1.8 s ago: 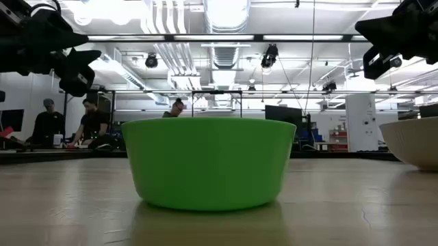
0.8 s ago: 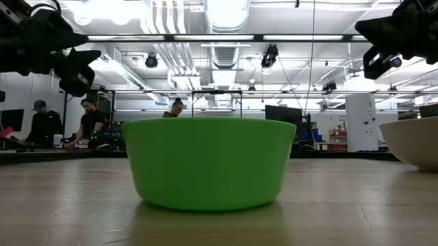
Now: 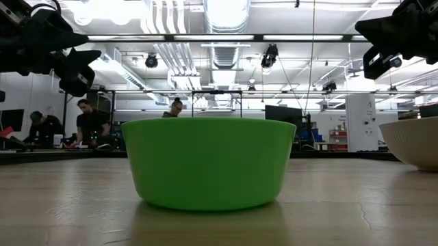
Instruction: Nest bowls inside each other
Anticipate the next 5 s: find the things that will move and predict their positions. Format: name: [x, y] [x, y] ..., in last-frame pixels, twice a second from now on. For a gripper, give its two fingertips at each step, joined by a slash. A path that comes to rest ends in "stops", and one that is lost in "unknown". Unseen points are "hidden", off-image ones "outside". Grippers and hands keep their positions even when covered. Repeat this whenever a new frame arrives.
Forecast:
robot's right gripper: [356, 27]/[356, 27] [356, 27]/[356, 27] [356, 27]/[356, 27] [354, 28]/[354, 28] [355, 28]/[355, 28] [359, 13]/[359, 14] [341, 2]/[341, 2] outside [282, 6]/[282, 6] [253, 37]/[253, 37] [231, 73]/[231, 74]

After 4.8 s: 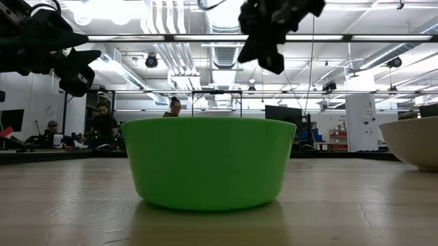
robot's right gripper: [239, 61]/[239, 61] [227, 83]/[227, 84] [229, 94]/[232, 101] [229, 122]/[233, 129] [231, 128]/[235, 136] [234, 131]/[236, 138] [235, 132]/[235, 139] [234, 138]/[235, 146] [237, 145]/[238, 151] [240, 149]/[241, 154] [239, 149]/[239, 152]

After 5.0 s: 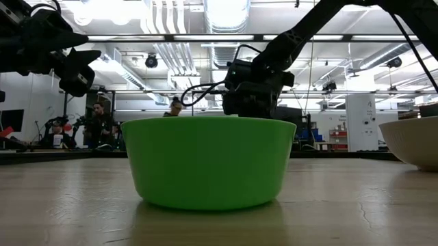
robot's right gripper: [239, 149]/[239, 152] [236, 147]/[237, 150] [232, 144]/[232, 146] [230, 142]/[231, 143] [219, 126]/[220, 127] [218, 107]/[218, 108] [222, 114]/[223, 115] [223, 112]/[225, 120] [235, 126]/[237, 134] [243, 132]/[243, 140] [248, 140]/[247, 147]

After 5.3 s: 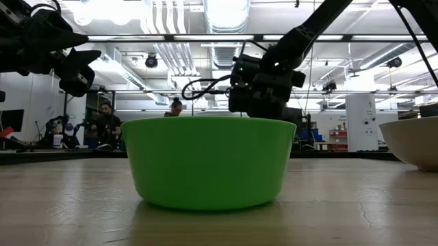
green plastic bowl: hidden hidden hidden hidden hidden hidden [230, 129] [226, 122] [222, 109] [220, 94] [221, 75]
robot's right gripper: [248, 147]/[247, 153] [243, 149]/[243, 150] [240, 146]/[240, 147] [234, 140]/[234, 140] [232, 128]/[232, 128] [230, 121]/[230, 121] [226, 114]/[226, 114] [221, 104]/[221, 104] [216, 91]/[216, 91] [217, 74]/[217, 74] [220, 52]/[220, 52]

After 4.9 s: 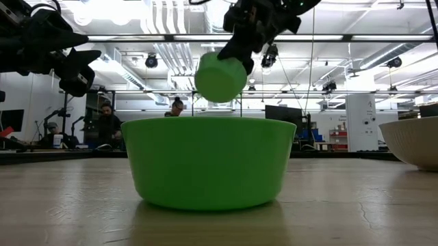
green plastic bowl: [221, 77] [223, 64] [226, 49] [232, 37] [241, 26] [251, 16] [266, 14] [285, 19] [304, 24] [320, 31] [339, 39]
robot's right gripper: [220, 56]/[220, 56] [223, 42]/[223, 42] [228, 26]/[228, 26] [235, 13]/[234, 14] [245, 1]/[245, 1] outside outside outside [310, 2]/[310, 3] [325, 11]/[325, 11] [341, 13]/[341, 13]

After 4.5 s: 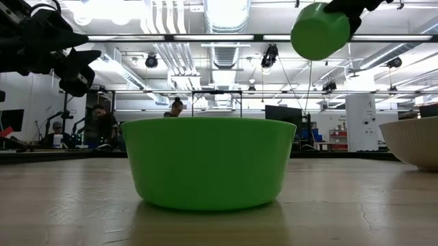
green plastic bowl: [320, 31] [339, 39] [358, 46] [377, 54] [390, 64] [401, 74] [408, 84] [413, 87] [416, 92] stops
robot's right gripper: [325, 11]/[325, 11] [341, 13]/[341, 13] [363, 22]/[363, 22] [377, 32]/[377, 32] [388, 43]/[388, 43] [397, 57]/[397, 57] [403, 62]/[403, 62] [408, 66]/[408, 66] [413, 69]/[413, 69] [411, 68]/[411, 68] [407, 64]/[407, 64]

